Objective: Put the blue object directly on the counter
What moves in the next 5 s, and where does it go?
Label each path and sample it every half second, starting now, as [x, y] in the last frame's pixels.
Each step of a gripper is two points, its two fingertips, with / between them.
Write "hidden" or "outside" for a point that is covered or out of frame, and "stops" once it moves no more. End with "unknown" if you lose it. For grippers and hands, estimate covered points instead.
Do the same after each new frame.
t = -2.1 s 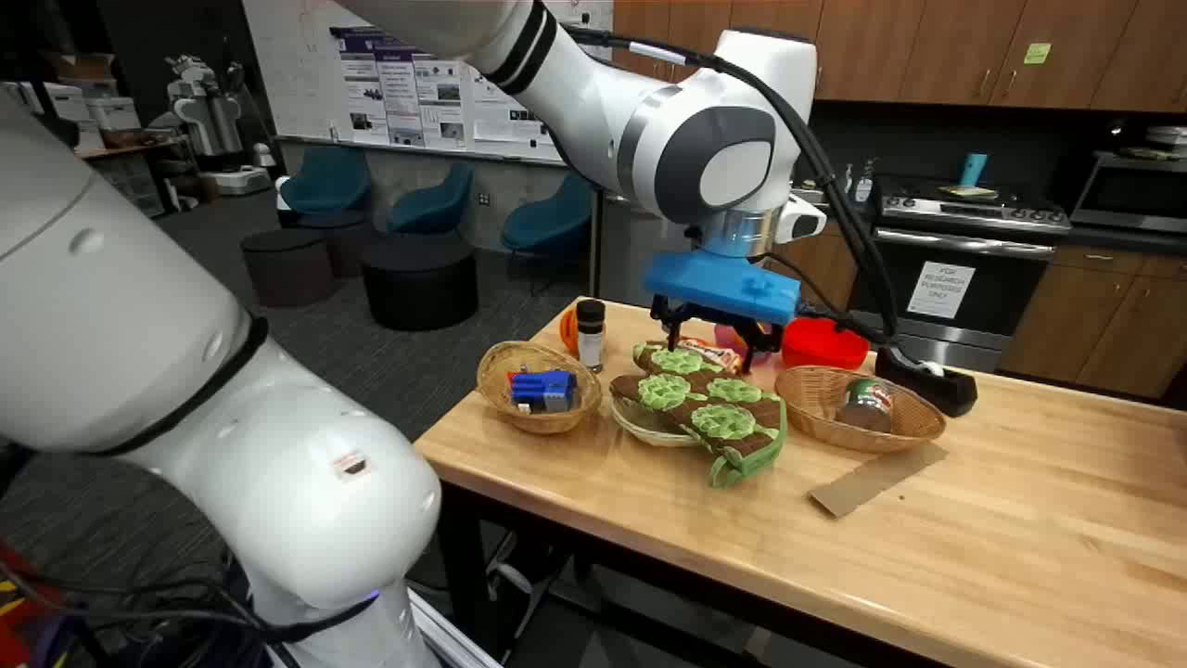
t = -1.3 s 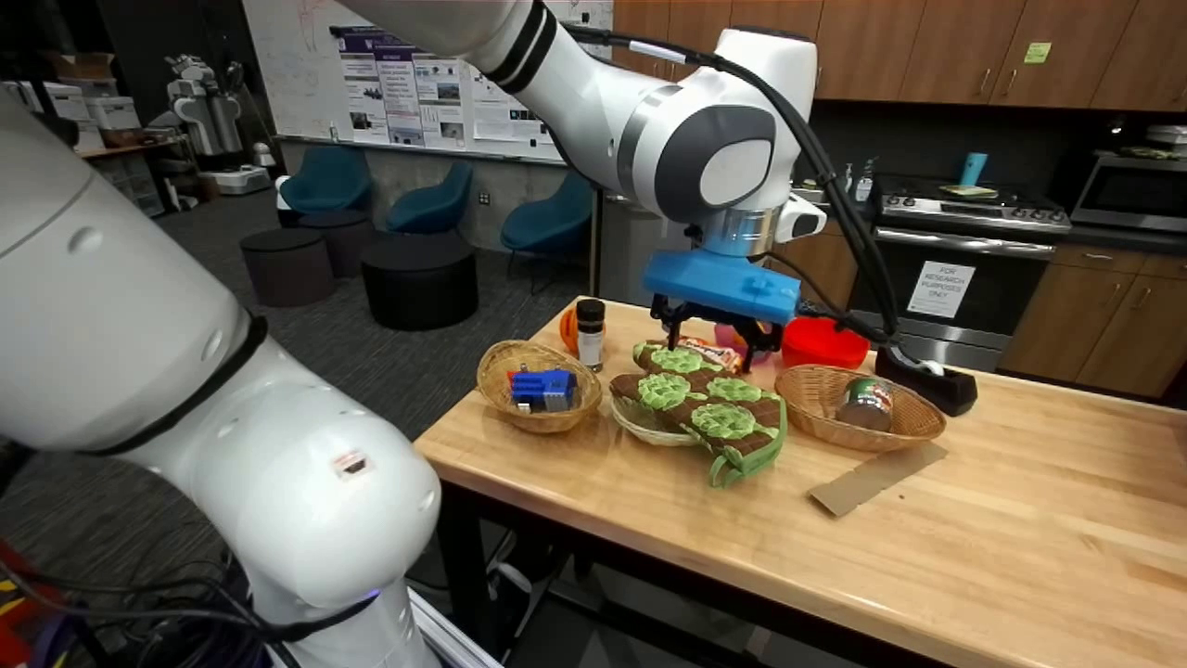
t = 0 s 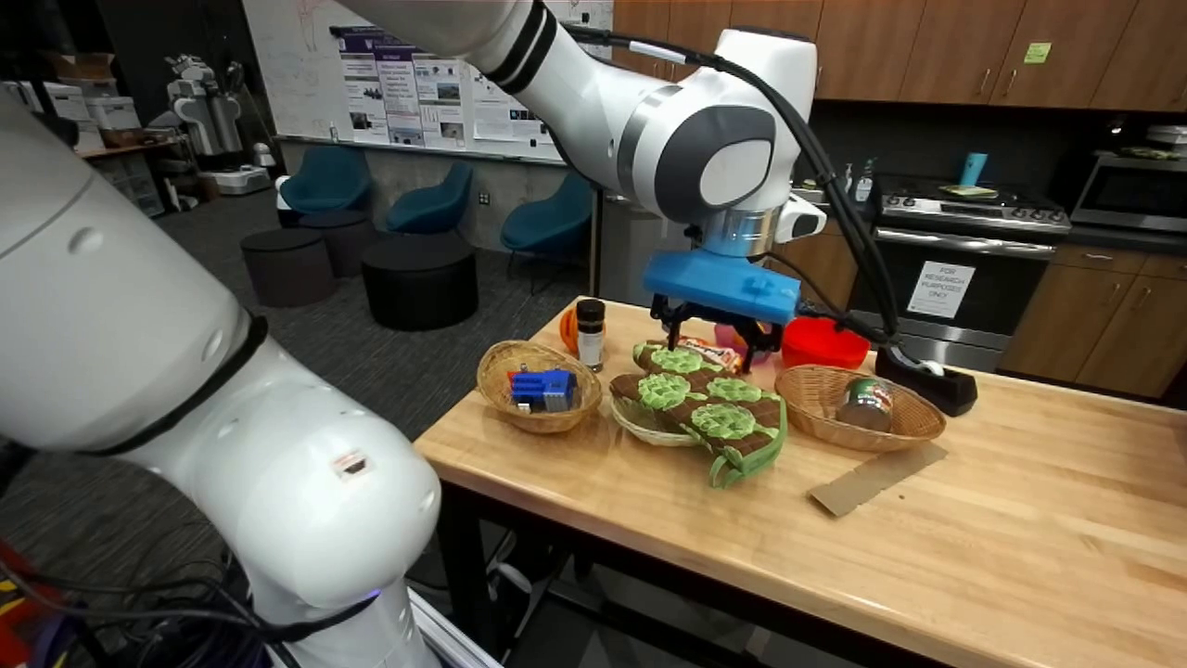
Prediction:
gripper: [743, 371]/[676, 351] [742, 372]/[675, 352] [706, 399]/[643, 381] [677, 412]/[617, 399] [674, 396]/[614, 390] [665, 369]/[604, 373] [643, 375]/[585, 380] [633, 381]/[576, 386] [633, 403]/[577, 405] [631, 403]/[577, 405] [609, 402]/[555, 407]

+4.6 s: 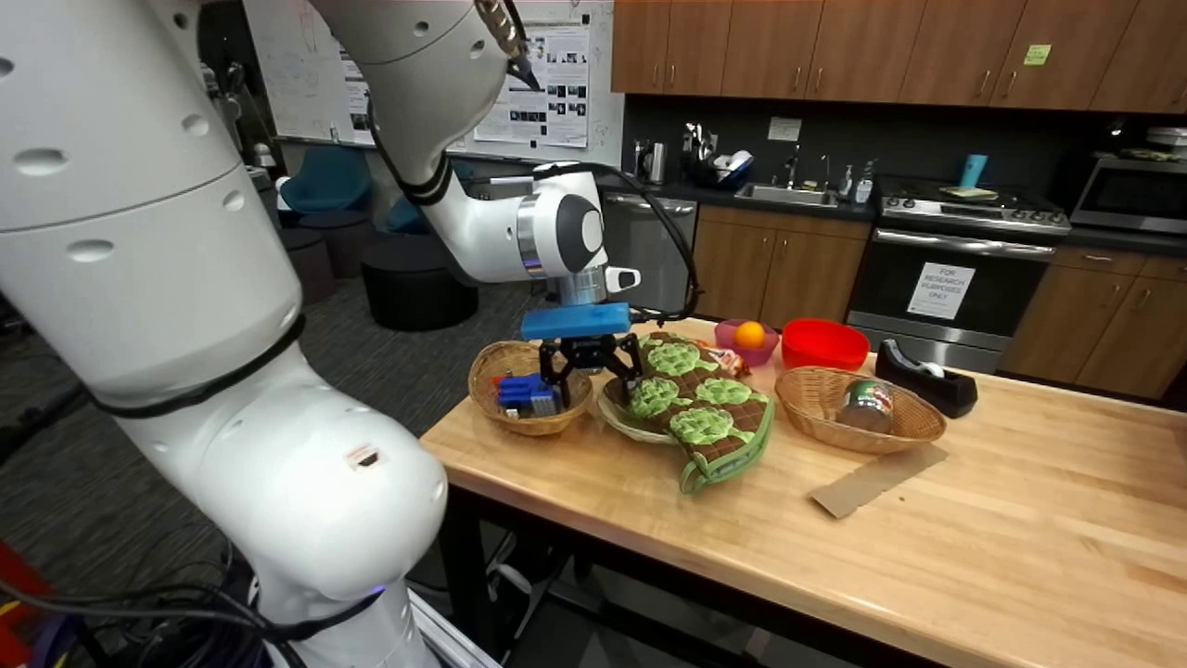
gripper: [626, 403]/[572, 405] [607, 402]/[552, 408] [615, 412]/[560, 415] [620, 412]/[565, 414] [600, 387]/[546, 394] [580, 371]/[528, 382] [566, 363]/[515, 377] [540, 391]/[485, 401] stops

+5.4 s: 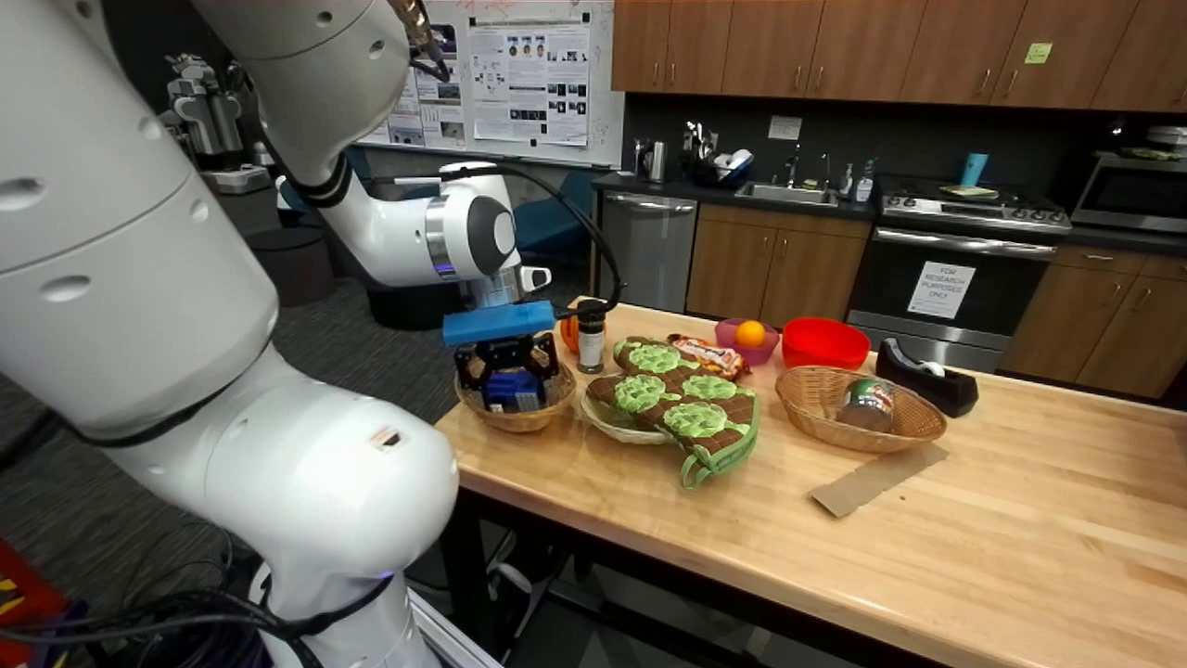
blue and grey block toy: [514, 390] [516, 388] [544, 383] stops
round tan wicker basket: [516, 388] [516, 388] [532, 379] stops
gripper: [543, 403]/[495, 410] [546, 399]/[498, 406] [578, 370]/[530, 382] [583, 305]/[534, 323] [585, 297]/[531, 316] [586, 297]/[530, 317] [587, 306]/[531, 325] [589, 327]/[532, 342] [577, 342]/[520, 353] [577, 350]/[521, 361] [583, 367]/[527, 374]

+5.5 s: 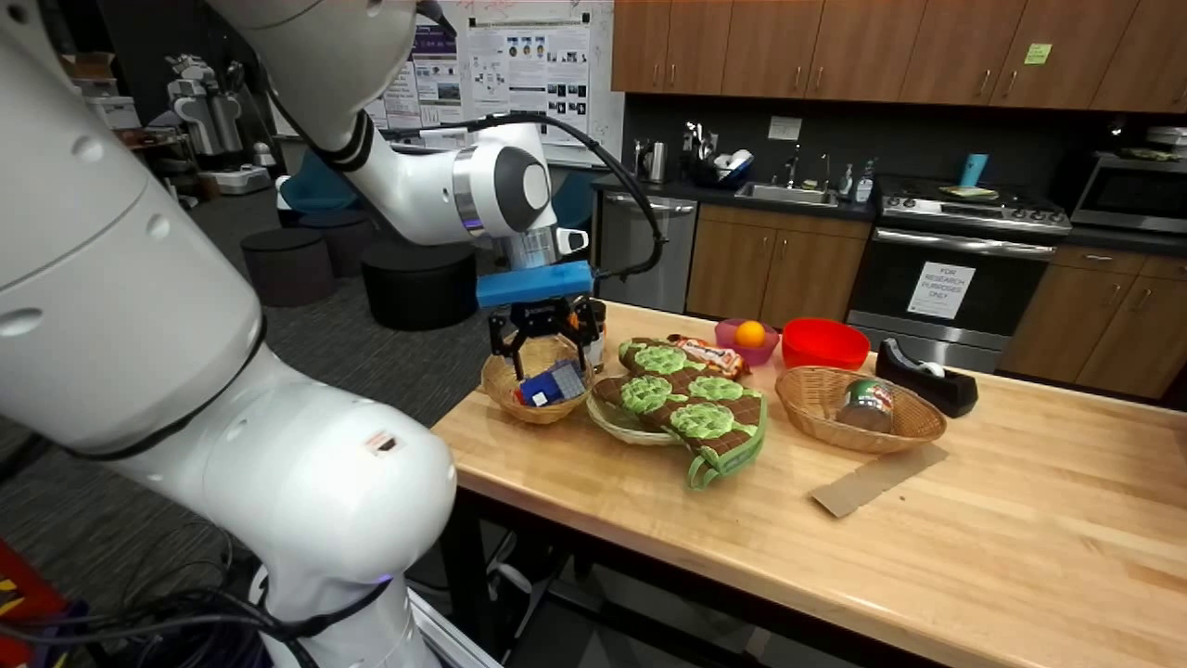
gripper: [582, 370]/[526, 379] [586, 367]/[530, 377] [589, 374]/[532, 383] [583, 385]/[526, 396] [584, 373]/[529, 390] [577, 355]/[524, 374] [593, 351]/[541, 371] [603, 349]/[550, 365] [594, 358]/[541, 367] [592, 366]/[540, 370] [603, 373]/[555, 374]

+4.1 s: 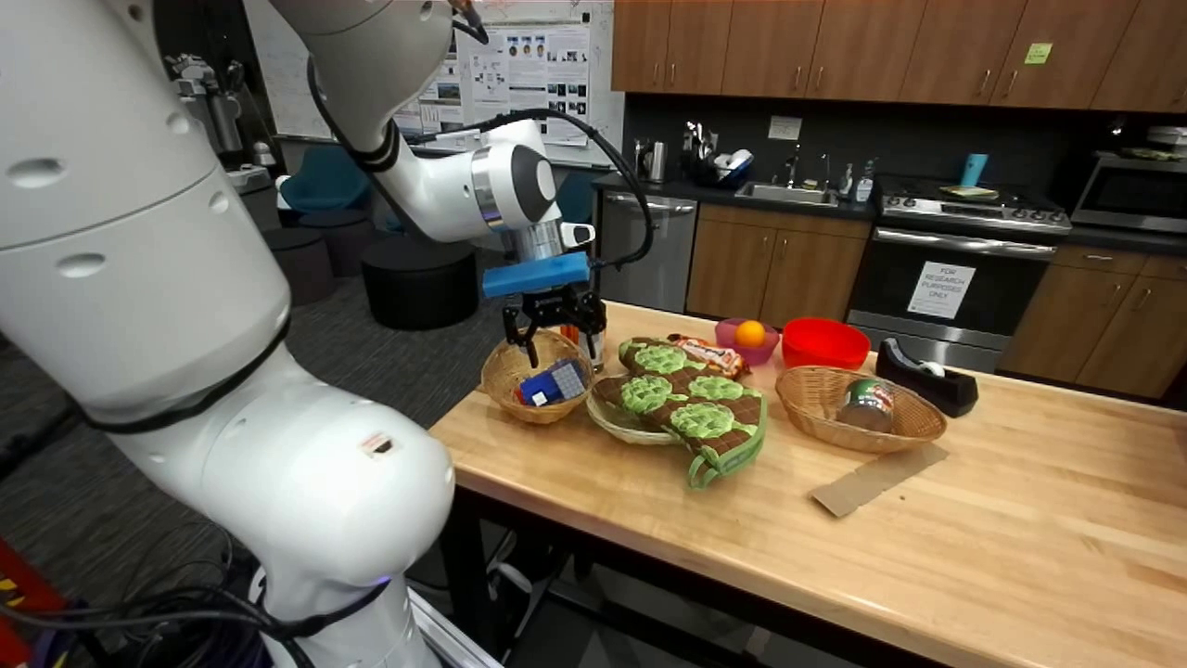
blue and grey block toy: [551, 384] [553, 385] [561, 387] [568, 387] [569, 359] [569, 309] [569, 258] [575, 244] [600, 262] [644, 293] hidden
gripper: [593, 358]/[540, 367] [594, 367]/[542, 371] [603, 374]/[557, 376] [601, 372]/[573, 375] [597, 355]/[569, 361] [597, 308]/[570, 322] [598, 228]/[572, 245] [592, 220]/[570, 235] [612, 239]/[592, 252] [635, 229]/[604, 249] [640, 221]/[603, 245]

